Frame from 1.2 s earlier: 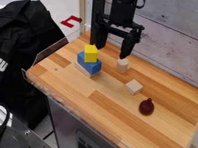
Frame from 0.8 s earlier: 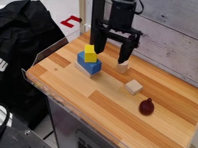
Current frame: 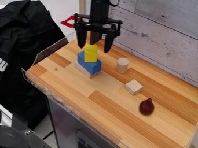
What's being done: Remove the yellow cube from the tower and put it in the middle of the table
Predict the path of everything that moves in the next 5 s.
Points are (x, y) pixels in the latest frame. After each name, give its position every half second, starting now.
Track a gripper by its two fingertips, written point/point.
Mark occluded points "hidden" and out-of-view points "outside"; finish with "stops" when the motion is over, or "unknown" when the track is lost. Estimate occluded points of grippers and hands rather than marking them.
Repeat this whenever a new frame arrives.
yellow cube: (91, 54) (91, 54) (91, 54) (89, 53) (93, 48) (98, 65) (102, 82) (105, 97) (109, 99) (111, 100) (111, 101)
black robot gripper: (82, 47)/(106, 52) (77, 55)/(102, 56) (80, 62)/(102, 61) (81, 62)/(98, 61) (84, 55)/(101, 57) (88, 72)/(105, 75) (91, 88)/(108, 93) (94, 102)/(111, 110) (99, 104)/(115, 111) (100, 106)/(116, 112) (99, 102)/(118, 111)

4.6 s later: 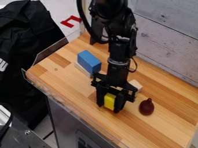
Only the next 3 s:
black robot gripper: (100, 106)/(116, 112) (98, 101)/(119, 111) (99, 87)/(123, 98) (101, 68)/(124, 79) (99, 62)/(121, 73) (97, 60)/(118, 70) (97, 59)/(118, 70)

